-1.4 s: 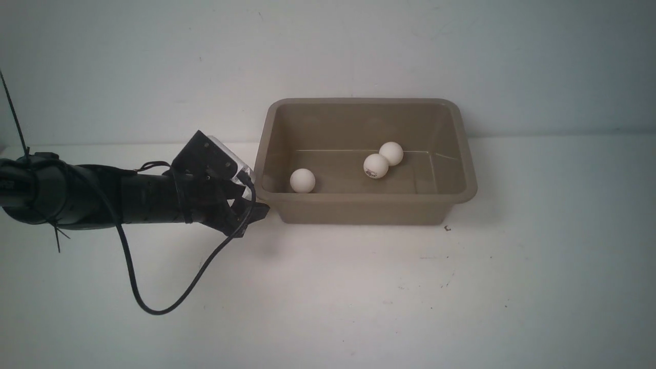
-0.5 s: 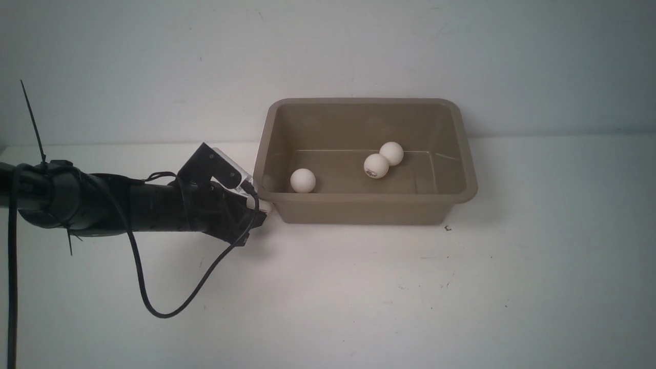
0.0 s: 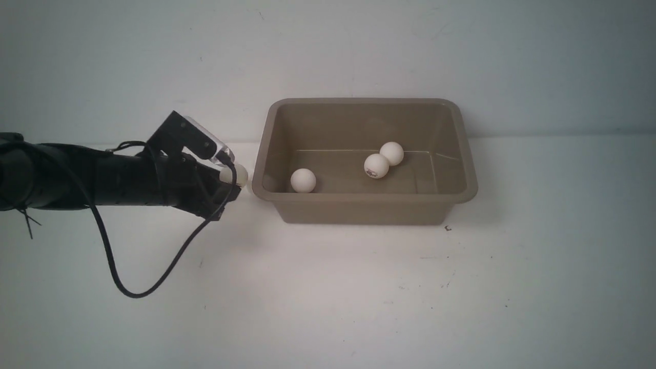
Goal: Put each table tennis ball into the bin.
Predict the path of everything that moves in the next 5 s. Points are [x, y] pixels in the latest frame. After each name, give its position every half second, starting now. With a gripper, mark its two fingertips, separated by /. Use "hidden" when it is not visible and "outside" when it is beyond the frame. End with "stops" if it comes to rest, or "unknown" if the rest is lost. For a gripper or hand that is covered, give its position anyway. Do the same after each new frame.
white table tennis ball: [234, 176] [260, 180] [287, 183] [302, 186] hidden hidden [335, 202] stops
robot's left gripper: [226, 180]/[239, 191] [238, 138]/[251, 149] [295, 151]/[307, 166] [281, 142]/[306, 163] [250, 123]/[278, 128] [245, 208]/[272, 214] [216, 163]/[238, 183] [236, 154]/[247, 181] [247, 156]/[258, 182] [254, 166]/[266, 188] [254, 174]/[267, 194]

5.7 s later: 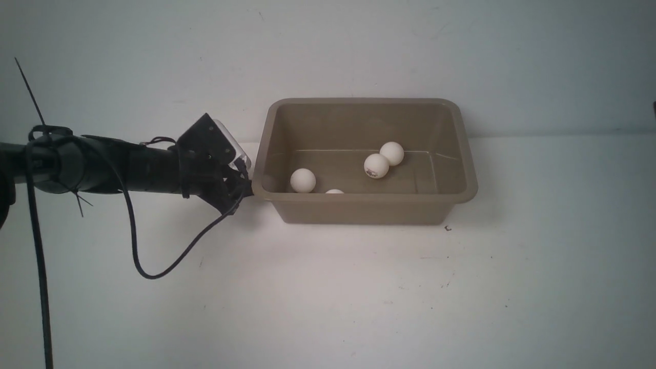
white table tennis ball: [334, 202] [334, 202] [351, 202] [375, 203] hidden hidden hidden hidden hidden [331, 204] [341, 203]
white table tennis ball: hidden [270, 146] [302, 153] [300, 154] [300, 149] stops
white table tennis ball: [302, 180] [302, 180] [299, 188] [294, 197] [294, 191] [297, 187] [299, 184] [301, 181] stops
robot's left gripper: [249, 172]/[259, 186] [267, 139]/[276, 155] [306, 142]/[318, 166] [213, 113]/[227, 132] [228, 144]/[241, 164] [257, 148]/[270, 167] [268, 155]/[279, 169] [225, 130]/[236, 142] [316, 152]/[322, 171] [243, 64]/[262, 80] [96, 2]/[129, 20]
robot's right gripper: outside outside outside outside outside outside outside outside outside outside [645, 102]/outside

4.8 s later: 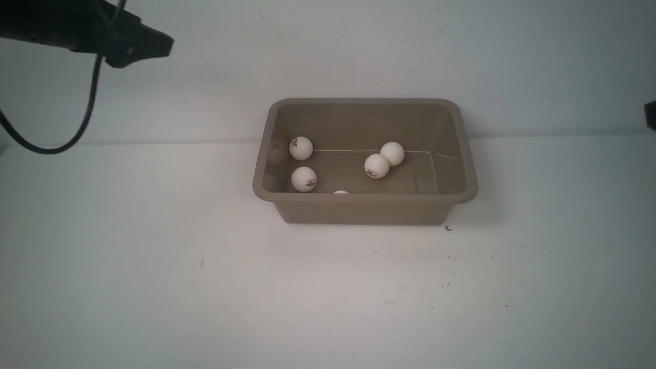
robot's left gripper: [143, 27]/[169, 44] [41, 27]/[81, 41] [26, 8]/[69, 21] outside/[112, 6] outside/[170, 10] outside outside outside outside outside outside
robot's right gripper: outside outside outside outside outside outside outside [655, 352]/outside stops

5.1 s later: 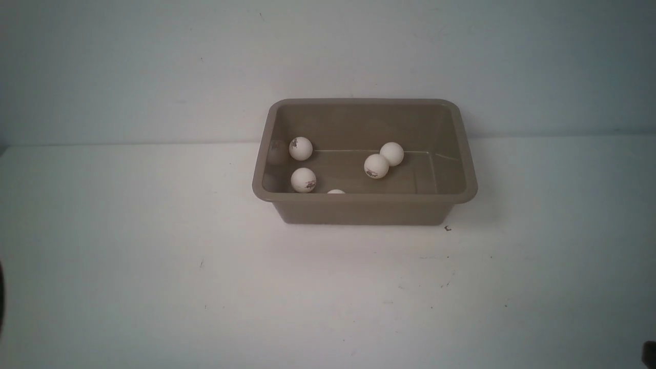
robot's left gripper: outside outside/[29, 347] outside outside stops
robot's right gripper: [655, 352]/outside [655, 353]/outside [655, 353]/outside [655, 353]/outside [655, 353]/outside outside outside outside stops

